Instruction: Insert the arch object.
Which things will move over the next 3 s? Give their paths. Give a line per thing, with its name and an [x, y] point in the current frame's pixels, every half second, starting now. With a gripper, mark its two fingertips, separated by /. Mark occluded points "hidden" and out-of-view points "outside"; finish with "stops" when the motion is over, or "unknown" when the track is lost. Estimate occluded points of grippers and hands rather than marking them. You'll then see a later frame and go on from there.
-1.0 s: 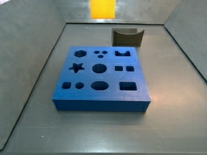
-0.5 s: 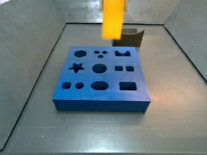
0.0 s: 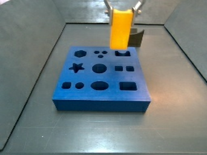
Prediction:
yellow arch block: [121, 29] [124, 37] [124, 38] [126, 38] [125, 41] [123, 46] [122, 50]
gripper: [128, 24]/[114, 24] [130, 33]/[118, 32] [132, 34]/[119, 33] [133, 34]/[120, 33] [132, 38]/[120, 37] [129, 43]/[118, 42] [128, 48]/[117, 47]

